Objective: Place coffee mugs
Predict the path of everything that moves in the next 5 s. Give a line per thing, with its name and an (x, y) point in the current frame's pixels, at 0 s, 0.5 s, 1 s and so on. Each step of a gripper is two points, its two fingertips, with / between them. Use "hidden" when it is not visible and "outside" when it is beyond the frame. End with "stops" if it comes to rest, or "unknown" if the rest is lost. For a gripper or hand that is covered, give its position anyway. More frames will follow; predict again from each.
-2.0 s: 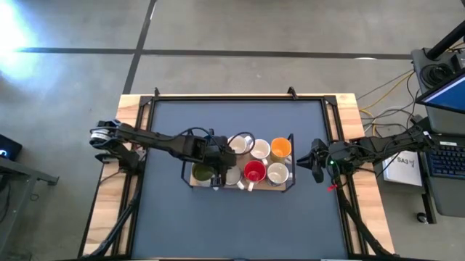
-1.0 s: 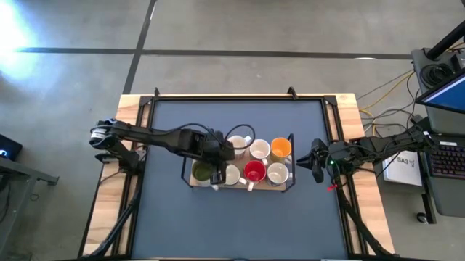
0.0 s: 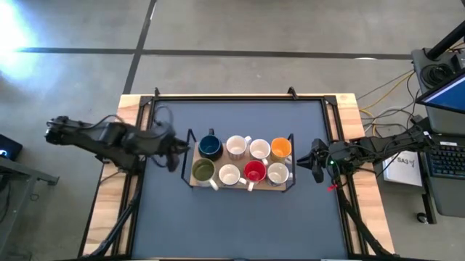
robot's left gripper: (189, 144)/(190, 146) (190, 146)/(190, 149) (188, 134)/(189, 137) (185, 131)/(186, 133) (185, 131)/(186, 133) (176, 127)/(176, 129) stops

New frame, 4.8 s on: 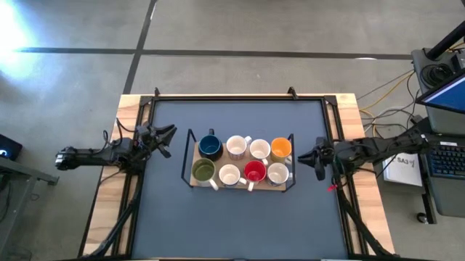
robot's right gripper: (298, 162)/(298, 160) (303, 141)/(303, 140) (304, 137)/(304, 135) stops

